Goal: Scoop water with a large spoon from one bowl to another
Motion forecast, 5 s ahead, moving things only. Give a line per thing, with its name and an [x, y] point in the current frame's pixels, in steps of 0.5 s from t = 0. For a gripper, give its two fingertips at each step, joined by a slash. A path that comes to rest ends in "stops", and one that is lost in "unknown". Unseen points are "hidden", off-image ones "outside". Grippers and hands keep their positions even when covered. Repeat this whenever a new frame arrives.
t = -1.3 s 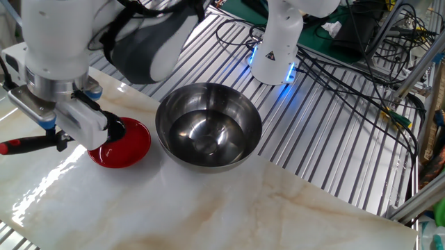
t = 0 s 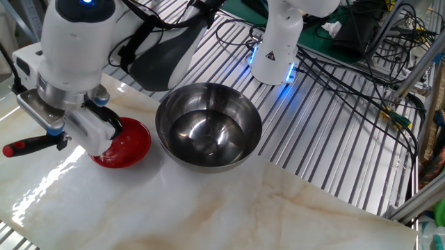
gripper: [52, 140]/[59, 146] [54, 138]/[60, 144] [54, 136]/[61, 143] [54, 136]/[60, 142] [55, 134]/[61, 141] [58, 132]/[63, 139] [57, 131]/[63, 139] [58, 131]/[63, 139] [57, 131]/[62, 138] stops

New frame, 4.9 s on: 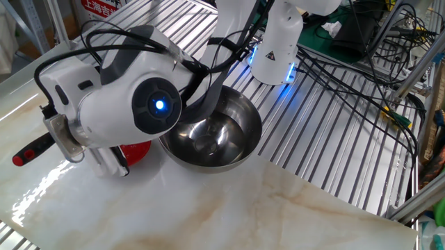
black ladle with red-tipped handle: [72, 128] [72, 130] [72, 132] [74, 133] [78, 134] [84, 133] [93, 132] [104, 131] [117, 130] [136, 130] [144, 131]
gripper: [56, 128]/[60, 136] [57, 130]/[62, 138] [59, 132]/[64, 140] [61, 134]/[66, 142] [64, 138]/[69, 145] [69, 139]/[74, 146] [76, 140]/[82, 146] [93, 137]/[98, 142] [104, 135]/[109, 140] [121, 134]/[125, 140] [131, 136]/[136, 142]

